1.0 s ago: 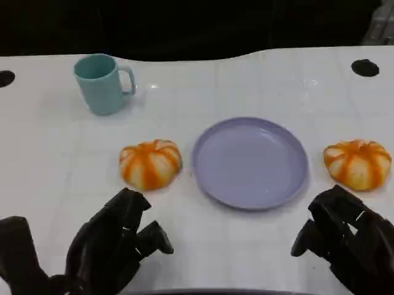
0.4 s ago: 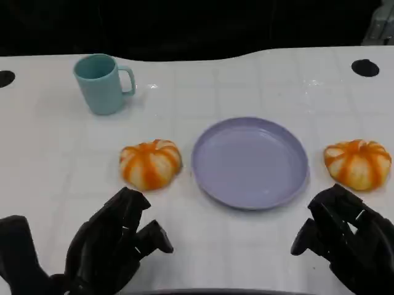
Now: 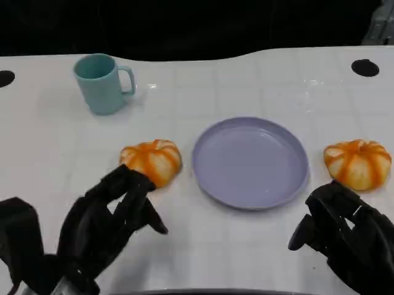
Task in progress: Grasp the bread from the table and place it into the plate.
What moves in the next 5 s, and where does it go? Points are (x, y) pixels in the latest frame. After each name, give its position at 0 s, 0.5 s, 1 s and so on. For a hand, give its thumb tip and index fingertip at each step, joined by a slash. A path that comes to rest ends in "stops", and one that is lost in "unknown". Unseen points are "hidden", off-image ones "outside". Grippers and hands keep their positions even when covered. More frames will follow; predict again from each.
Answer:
orange striped bread roll: (151, 165) (151, 165) (151, 165) (151, 165) (151, 165) (151, 165) (153, 163) (145, 159) (162, 120) (212, 103) (243, 126)
left robot hand: (165, 232)/(153, 186) (170, 204)/(171, 143) (158, 197)/(175, 130) (155, 187)/(169, 135) (154, 184)/(163, 139) (155, 184)/(164, 141) (154, 181)/(168, 143) (148, 176)/(154, 144) (165, 141)/(169, 110) (209, 125)/(219, 91) (240, 145)/(253, 112)
right robot hand: (292, 248)/(308, 203) (290, 247)/(307, 202) (290, 246)/(306, 202) (290, 248)/(307, 203) (291, 253)/(307, 207) (291, 254)/(308, 208) (292, 256)/(308, 210) (293, 257)/(310, 211) (294, 257)/(310, 211) (293, 257)/(309, 211) (289, 259)/(305, 212)

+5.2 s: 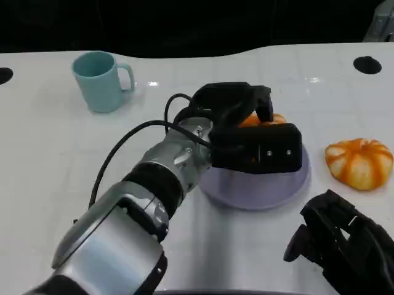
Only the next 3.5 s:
orange striped bread roll: (255, 135) (249, 146) (246, 155) (247, 167) (248, 174) stops
left robot hand: (252, 153)/(267, 120) (246, 163)/(265, 127) (242, 168)/(255, 125) (240, 143)/(247, 102) (231, 131)/(229, 89) (210, 148)/(196, 102) (188, 211)/(166, 164) (176, 248)/(154, 201)

